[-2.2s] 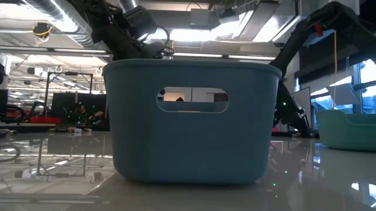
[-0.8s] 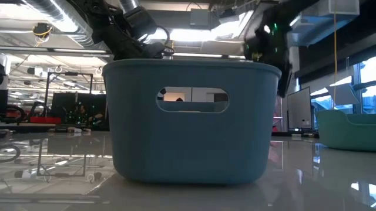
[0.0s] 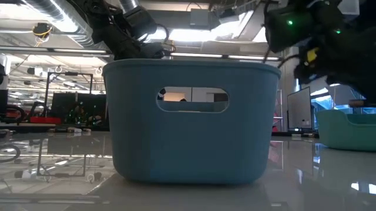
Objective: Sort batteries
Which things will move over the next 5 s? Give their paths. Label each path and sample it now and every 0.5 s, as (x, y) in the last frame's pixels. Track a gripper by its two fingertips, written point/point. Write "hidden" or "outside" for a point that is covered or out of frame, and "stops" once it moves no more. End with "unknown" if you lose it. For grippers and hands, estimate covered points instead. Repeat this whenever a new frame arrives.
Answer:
silver and black battery: (296, 135) (296, 135) (296, 135) (296, 135) (296, 135) (296, 135) (296, 135) (296, 135) (298, 135) (299, 135) (291, 121)
robot's left gripper: (158, 99)/(163, 94) (158, 99)/(163, 94) (157, 99)/(163, 94) (154, 102)/(159, 96) (151, 103)/(157, 98) (151, 103)/(157, 98) (153, 102)/(158, 97) (152, 103)/(158, 97) (150, 103)/(156, 98) stops
robot's right gripper: outside outside (321, 97)/(320, 99) (294, 117)/(301, 118) (298, 126)/(302, 125) (305, 127)/(307, 126) (294, 130)/(295, 129) (297, 137)/(297, 135) (298, 140)/(297, 138) (298, 140)/(297, 140) (286, 120)/(286, 120)

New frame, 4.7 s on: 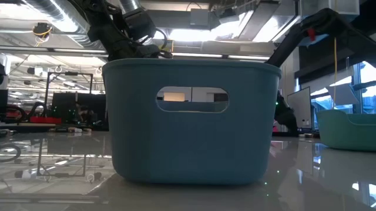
silver and black battery: (300, 135) hidden (223, 54) hidden hidden hidden hidden hidden hidden hidden hidden
robot's left gripper: (149, 104)/(154, 99) (149, 104)/(155, 99) (150, 102)/(153, 97) (32, 90)/(29, 80) outside outside outside outside outside outside outside
robot's right gripper: (297, 137)/(297, 137) (271, 105)/(271, 105) (227, 65)/(227, 65) (237, 69)/(237, 69) (227, 45)/(227, 46) outside outside outside outside outside outside

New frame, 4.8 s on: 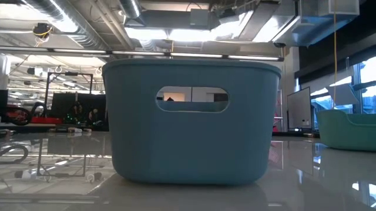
robot's left gripper: outside outside outside outside outside outside outside outside (186, 50)/(193, 22) (193, 101)/(205, 75) (194, 95)/(209, 63)
robot's right gripper: outside outside outside outside outside outside outside outside outside (289, 27)/(289, 28) (284, 67)/(284, 67)

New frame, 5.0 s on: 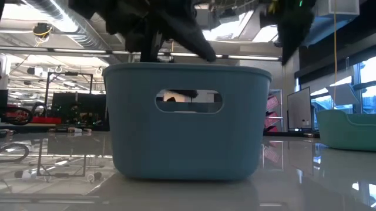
robot's left gripper: (194, 95)/(209, 63) (170, 78)/(178, 67) (165, 83)/(173, 73) (165, 83)/(174, 73) (164, 83)/(172, 74) stops
robot's right gripper: (284, 67)/(284, 67) (309, 105)/(308, 105) (322, 118)/(315, 116) (342, 124)/(326, 123) (322, 125)/(311, 123) (332, 132)/(318, 129) (339, 139)/(323, 136) (340, 140)/(325, 137) (336, 140)/(328, 138) (330, 137)/(322, 134) (296, 117)/(293, 116)

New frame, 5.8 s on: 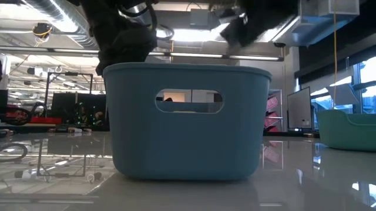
robot's right gripper: (247, 43)/(231, 55) (210, 46)/(193, 60) (208, 54)/(191, 71) (214, 51)/(190, 74) (224, 41)/(200, 60) (265, 54)/(256, 58) (273, 85)/(281, 83) (289, 115)/(292, 111) (303, 126)/(293, 123) (314, 130)/(303, 127) (315, 136)/(304, 135)

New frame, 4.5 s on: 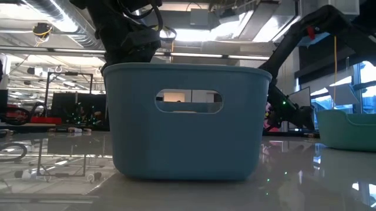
black and copper battery: (310, 135) (310, 135) (311, 135) (313, 135) (311, 133) (307, 130) (298, 117) (288, 101) (318, 96) (344, 114) hidden
robot's right gripper: (314, 130)/(303, 127) (315, 136)/(304, 135) (316, 137)/(304, 136) (318, 137)/(310, 137) (317, 138)/(310, 137) (314, 133)/(308, 132) (286, 120)/(281, 120) (286, 98)/(276, 103) (329, 88)/(312, 93) (367, 118)/(343, 118) (368, 119)/(336, 119)

